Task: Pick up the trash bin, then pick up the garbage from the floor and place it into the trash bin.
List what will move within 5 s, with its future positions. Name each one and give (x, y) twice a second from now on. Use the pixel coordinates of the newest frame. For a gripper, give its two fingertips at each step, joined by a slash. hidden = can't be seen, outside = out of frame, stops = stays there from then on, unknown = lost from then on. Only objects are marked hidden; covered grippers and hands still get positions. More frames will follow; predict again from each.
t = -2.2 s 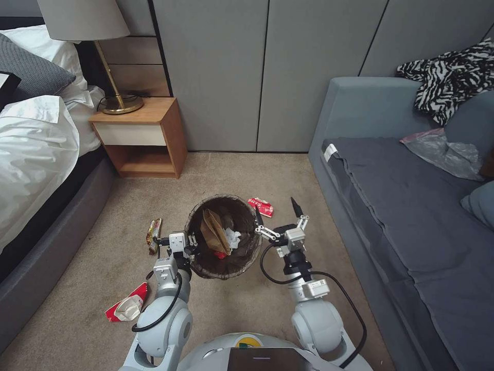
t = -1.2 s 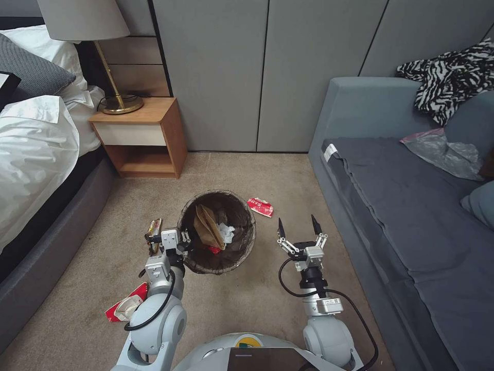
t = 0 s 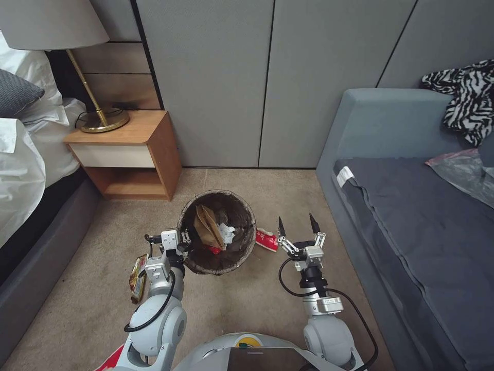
flattened red paper cup with white lettering: (264, 240) (265, 246) (265, 246) (265, 246) (265, 246) (265, 246) (265, 246) (265, 244) (265, 243) (266, 237) (270, 216)
robot's right gripper: (309, 216)/(280, 219) (308, 215)/(277, 220) (302, 210)/(273, 217) (288, 223)/(265, 233) (278, 236)/(260, 249) (279, 236)/(262, 248) (278, 237)/(262, 248) (273, 238)/(263, 245) (269, 241)/(268, 242) (271, 242)/(271, 242) (277, 219)/(277, 219)

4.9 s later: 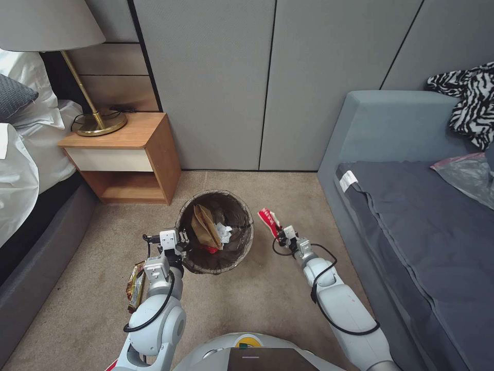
flattened red paper cup with white lettering: (270, 223) (269, 189) (231, 189) (220, 203) (215, 219) (220, 233) (225, 230) (225, 231) (226, 232) (227, 229) (228, 226)
robot's right gripper: (275, 226)/(275, 226) (274, 193)/(274, 193) (239, 195)/(238, 195) (220, 214)/(220, 214) (223, 220)/(222, 221) (230, 216)/(216, 228) (243, 205)/(218, 225) (268, 188)/(238, 204) (281, 192)/(249, 205) (288, 192)/(257, 204) (288, 192)/(258, 202)

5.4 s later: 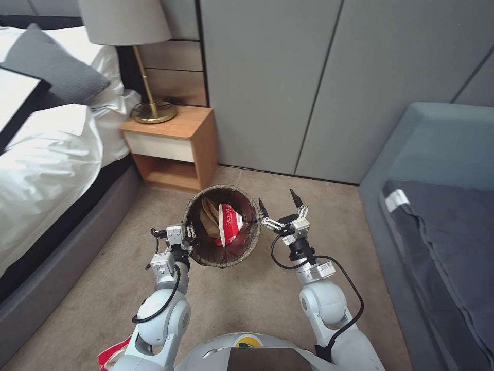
long gold foil snack wrapper: hidden (192, 256) hidden (266, 246) (278, 249) stops
crushed red and white paper cup: (120, 357) (155, 319) (188, 296) (213, 284) (224, 281) stops
robot's left gripper: (191, 215)/(191, 215) (191, 215)/(192, 215) (191, 215)/(191, 215) (191, 215)/(191, 215) (191, 212)/(192, 212) (191, 212)/(192, 212) (188, 211)/(189, 211) (183, 211)/(183, 211) (181, 213)/(182, 212) (183, 214)/(184, 213) (184, 215)/(185, 215)
robot's right gripper: (290, 191)/(260, 200) (292, 190)/(262, 199) (293, 190)/(263, 199) (293, 190)/(264, 199) (294, 190)/(265, 198) (293, 190)/(264, 199) (300, 188)/(270, 196) (316, 190)/(286, 190) (302, 206)/(279, 201) (292, 228)/(270, 224) (287, 240)/(266, 236)

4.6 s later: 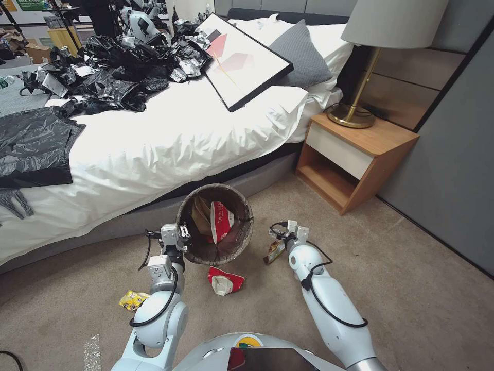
brown round trash bin: (215, 225) (215, 226) (215, 226) (215, 226) (215, 227) (216, 227) (216, 228) (220, 233) (224, 238) stops
flattened red paper cup with white lettering: (222, 222) (222, 224) (222, 224) (222, 224) (222, 224) (222, 225) (223, 226) (227, 231) (232, 238) stops
long gold foil snack wrapper: (279, 249) (279, 249) (279, 249) (284, 251) (288, 250) (289, 240) (290, 207) (269, 180) (227, 187) (217, 199) (215, 210)
robot's left gripper: (183, 214)/(183, 214) (184, 215)/(185, 215) (184, 215)/(184, 215) (184, 215)/(184, 215) (183, 215)/(184, 215) (184, 215)/(184, 215) (185, 216)/(186, 216) (190, 222)/(190, 222) (194, 226)/(194, 226) stops
robot's right gripper: (290, 232)/(269, 228) (287, 241)/(266, 237) (288, 244)/(268, 241) (285, 246)/(271, 244) (279, 247)/(279, 247) (280, 247)/(280, 247) (287, 204)/(287, 204) (261, 172)/(261, 172) (230, 179)/(230, 179) (206, 192)/(206, 193) (206, 209)/(206, 209)

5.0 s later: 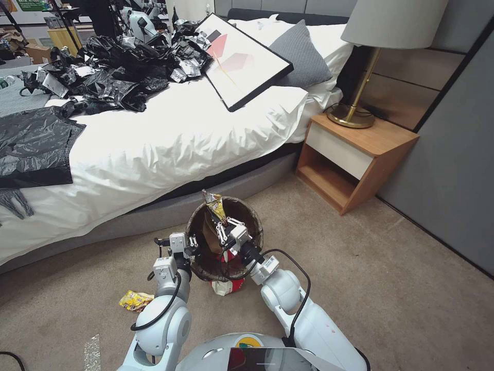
brown round trash bin: (224, 239) (223, 238) (223, 237) (223, 237) (223, 237) (222, 237) (219, 237) (212, 236) (207, 235) stops
flattened red paper cup with white lettering: (231, 238) (230, 237) (230, 237) (230, 237) (229, 237) (229, 237) (226, 237) (220, 234) (215, 231) stops
long gold foil snack wrapper: (215, 210) (218, 213) (229, 209) (223, 221) (218, 234) (213, 244) (212, 245) (206, 243) (201, 241) stops
crushed red and white paper cup: (225, 281) (225, 281) (225, 281) (225, 281) (225, 281) (225, 281) (225, 281) (225, 281) (226, 281) (232, 281) (238, 281)
robot's left gripper: (194, 227)/(195, 227) (192, 226)/(193, 226) (192, 226)/(193, 226) (192, 226)/(193, 226) (192, 226)/(193, 226) (192, 226)/(193, 225) (191, 226)/(192, 226) (185, 225)/(186, 225) (176, 224)/(176, 224) stops
robot's right gripper: (206, 209)/(206, 209) (212, 209)/(202, 218) (221, 205)/(197, 225) (225, 207)/(200, 230) (228, 207)/(203, 230) (226, 210)/(204, 237) (236, 207)/(209, 233) (278, 200)/(244, 216) (309, 216)/(277, 222) stops

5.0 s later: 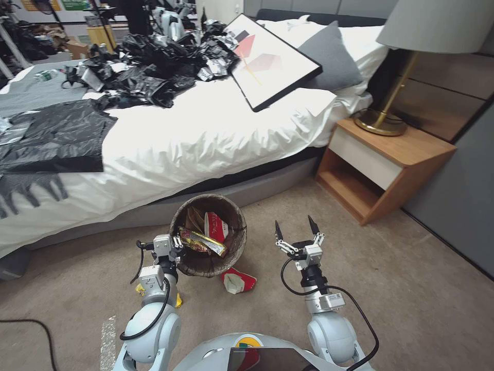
crushed red and white paper cup: (238, 281) (262, 280) (287, 288) (288, 288) (289, 289) (289, 290) (289, 290) (289, 288) (287, 283) (287, 279) (288, 278)
robot's right gripper: (306, 217)/(276, 222) (305, 215)/(274, 221) (304, 215)/(274, 221) (303, 219)/(274, 225) (301, 238)/(274, 243) (296, 268)/(272, 275) (301, 287)/(278, 295) (298, 284)/(277, 292) (291, 286)/(281, 289) (287, 287)/(286, 287) (287, 276)/(286, 276)

